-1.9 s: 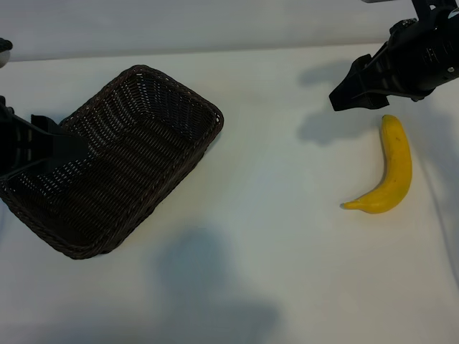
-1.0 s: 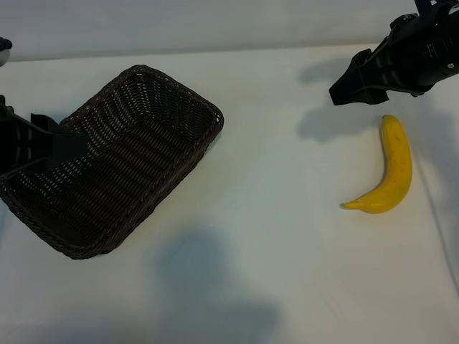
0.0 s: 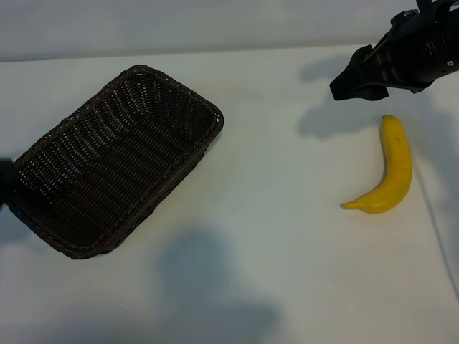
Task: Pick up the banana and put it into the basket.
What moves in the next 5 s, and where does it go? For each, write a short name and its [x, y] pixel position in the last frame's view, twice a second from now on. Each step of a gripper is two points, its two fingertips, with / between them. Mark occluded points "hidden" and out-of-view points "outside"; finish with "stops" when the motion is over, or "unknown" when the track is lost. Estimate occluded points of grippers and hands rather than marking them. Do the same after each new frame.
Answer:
dark brown wicker basket: [113, 161] [113, 161] [113, 161] [114, 162] [125, 160] [159, 136] [193, 113] [203, 123] [210, 136] [218, 149] [219, 150]
robot's left gripper: outside/[3, 188] outside/[7, 222] outside/[25, 210] [27, 228]/[52, 206] [48, 217]/[54, 210] [44, 195]/[52, 190] [100, 124]/[108, 121] [137, 144]/[143, 142] [143, 147]/[150, 145] [139, 152]/[164, 144] [116, 135]/[144, 128]

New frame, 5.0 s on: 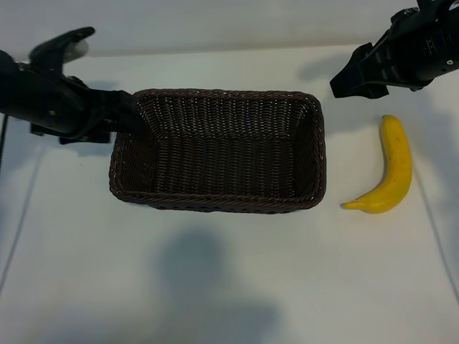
yellow banana: [391, 171] [391, 171] [391, 171] [391, 171] [394, 173] [400, 175] [398, 173] [398, 158] [398, 92] [324, 96] [279, 126]
robot's left gripper: [112, 135]/[140, 127] [72, 104]/[104, 100] [93, 110]/[123, 109] stops
robot's right gripper: [336, 88]/[365, 78] [341, 90]/[371, 80] [413, 103]/[451, 93] [386, 143]/[421, 134] [374, 150]/[407, 142] [376, 153]/[407, 144] [380, 164]/[404, 157] [383, 153]/[405, 147] [392, 74]/[416, 69] [300, 87]/[320, 80] [255, 116]/[273, 106]

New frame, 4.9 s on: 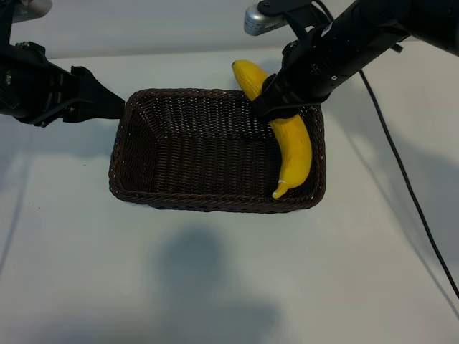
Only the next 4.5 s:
yellow banana: [280, 125] [273, 128] [265, 131] [253, 135] [240, 139] [236, 140] stops
robot's right gripper: [258, 116]/[276, 106] [248, 108]/[266, 98] [244, 121]/[261, 112] [236, 120]/[265, 109] [278, 98]/[311, 82] [295, 106]/[327, 88] [304, 109]/[335, 91] [313, 108]/[346, 89] stops

